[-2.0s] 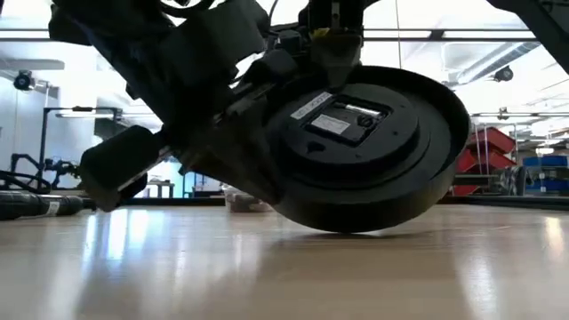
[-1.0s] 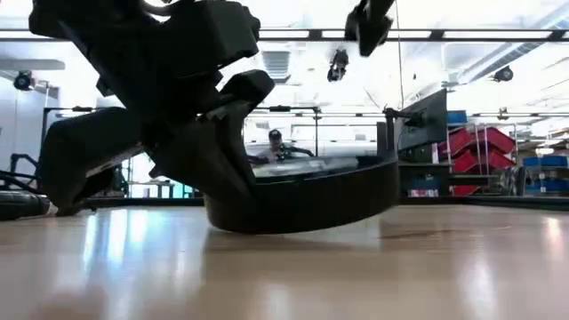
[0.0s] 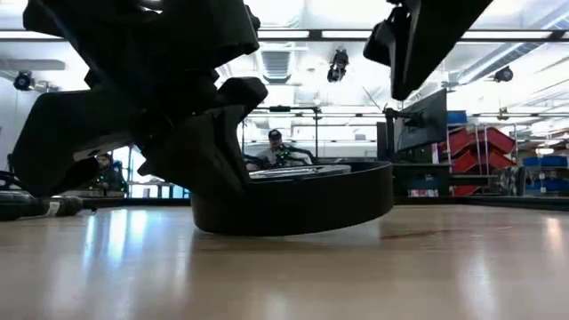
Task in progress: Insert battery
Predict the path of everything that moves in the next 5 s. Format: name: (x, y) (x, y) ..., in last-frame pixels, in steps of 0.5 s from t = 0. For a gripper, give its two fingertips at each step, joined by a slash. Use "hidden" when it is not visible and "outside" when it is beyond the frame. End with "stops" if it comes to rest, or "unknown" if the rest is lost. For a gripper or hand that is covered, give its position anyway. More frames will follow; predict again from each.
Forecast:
round black device: (292, 198) (293, 190) (295, 181) (294, 177) (289, 177) (288, 163) (297, 126) (342, 88) (400, 93) (451, 123) (502, 153)
left gripper: (244, 204)/(251, 187) (242, 210)/(249, 190) (240, 215)/(248, 193) (238, 218)/(247, 195) (235, 216)/(245, 194) (235, 217)/(245, 195) (239, 175)/(254, 154) (198, 65)/(235, 51) (206, 42)/(245, 32) (266, 94)/(291, 83) (325, 146)/(336, 135)
right gripper: (399, 100)/(368, 59) (403, 96)/(387, 65) (407, 92)/(406, 72) (392, 91)/(404, 95) (359, 122)/(372, 133) (330, 119)/(340, 114) (325, 79)/(335, 75) (375, 45)/(382, 40) (436, 62)/(440, 56) (489, 115)/(488, 104) (542, 167)/(537, 153)

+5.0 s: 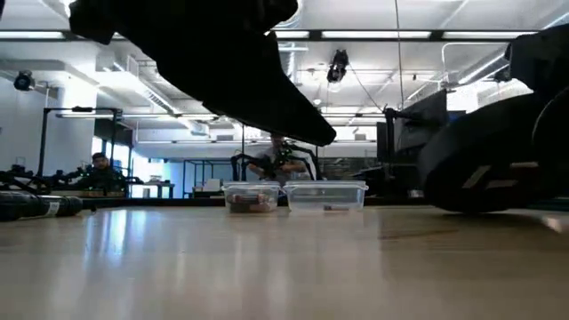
round black device: (502, 153) (516, 171) (520, 204) stops
left gripper: (325, 146)/(336, 135) (325, 147)/(335, 136) (317, 148)/(326, 136) (277, 125)/(284, 115) (309, 70)/(306, 88) (291, 42)/(294, 82) (279, 36)/(286, 78) (269, 25)/(278, 70) (263, 13)/(273, 60) (275, 5)/(281, 53) (270, 1)/(281, 54)
right gripper: (542, 167)/(537, 153) (565, 178)/(556, 164) (567, 164)/(567, 147) (523, 159)/(519, 152) outside outside outside outside outside outside outside

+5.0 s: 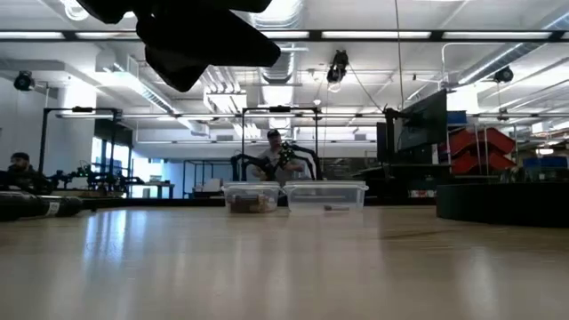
black TV remote: hidden hidden (551, 226) (546, 226) (538, 226) (492, 154) (388, 51) (317, 64) (297, 153) (262, 200) (243, 216)
black battery cover: hidden hidden hidden hidden hidden (549, 102) (486, 45) (417, 67) (372, 168) (320, 207) (295, 212)
left gripper: (270, 1)/(281, 54) (291, 26)/(299, 75) (312, 52)/(318, 96) (325, 73)/(324, 107) (333, 91)/(322, 110) (330, 94)/(322, 117) (346, 39)/(345, 79) (321, 67)/(317, 95) (263, 166)/(251, 160) (218, 228)/(210, 211) (220, 216)/(222, 204)
right gripper: outside outside outside outside (567, 233)/(567, 220) (518, 177)/(497, 177) (446, 66)/(421, 98) (397, 37)/(377, 68) (362, 70)/(352, 71) (324, 93)/(317, 84) (286, 129)/(279, 120)

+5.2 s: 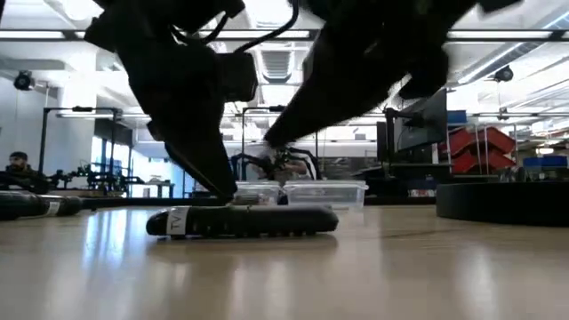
black TV remote: (242, 221) (240, 222) (233, 223) (231, 223) (229, 224) (217, 223) stops
black battery cover: (293, 216) (301, 217) (296, 216) (295, 216) (303, 210) (339, 222) (348, 226) stops
clear tub with many batteries: (251, 197) (251, 197) (251, 197) (251, 197) (251, 197) (251, 197) (251, 197) (251, 197) (251, 197) (264, 196) (267, 196)
nearly empty clear tub: (325, 196) (325, 196) (325, 196) (325, 196) (325, 196) (325, 196) (325, 196) (325, 196) (325, 196) (335, 196) (338, 196)
left gripper: (231, 198)/(236, 189) (217, 210)/(224, 207) (216, 182)/(223, 177) (201, 182)/(208, 176) (192, 212)/(204, 200) (163, 217)/(177, 205) (170, 136)/(178, 130) (184, 164)/(191, 160) (201, 195)/(212, 192) (247, 193)/(254, 188) (218, 161)/(224, 156)
right gripper: (271, 148)/(264, 140) (276, 208)/(269, 201) (277, 184)/(269, 177) (297, 175)/(290, 168) (324, 204)/(316, 199) (335, 170)/(327, 165) (322, 128)/(317, 124) (281, 151)/(277, 148) (266, 187)/(260, 184) (289, 179)/(284, 175) (276, 190)/(270, 186)

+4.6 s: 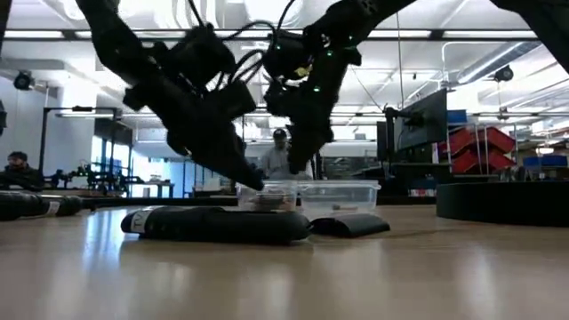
clear tub with many batteries: (267, 196) (267, 196) (281, 185) (298, 187) (303, 198) (305, 198) (318, 197) (340, 197) (363, 197) (364, 198) (351, 199)
left gripper: (258, 191)/(264, 186) (208, 153)/(214, 148) (185, 125)/(189, 120) (188, 127)/(192, 122) (188, 129)/(193, 123) (189, 132)/(193, 127) (188, 134)/(193, 129) (187, 135)/(192, 131) stops
right gripper: (295, 175)/(291, 172) (271, 194)/(265, 189) (290, 204)/(284, 199) (317, 205)/(309, 201) (320, 196)/(314, 192) (319, 207)/(313, 202) (328, 206)/(324, 201) (345, 207)/(346, 203) (363, 208)/(369, 204) (361, 209)/(369, 205) (345, 211)/(355, 206)

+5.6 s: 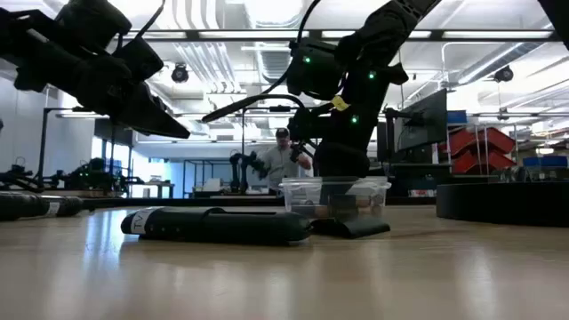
black and copper battery: hidden hidden hidden hidden hidden hidden (322, 206) (324, 185) (294, 148) (260, 123) (246, 192)
left gripper: (185, 139)/(190, 134) (185, 139)/(190, 134) (187, 129)/(191, 124) (189, 132)/(193, 126) (191, 135)/(196, 129) (192, 136)/(196, 130) (192, 134)/(197, 128) (193, 124)/(197, 116) (181, 141)/(196, 140) (169, 164)/(197, 169) (158, 196)/(192, 197)
right gripper: (326, 212)/(338, 208) (318, 208)/(326, 204) (306, 163)/(301, 158) (314, 183)/(316, 179) (322, 203)/(331, 200) (322, 212)/(333, 209) (318, 208)/(327, 205) (318, 187)/(325, 183) (286, 151)/(295, 146) (250, 125)/(260, 118) (229, 194)/(242, 188)

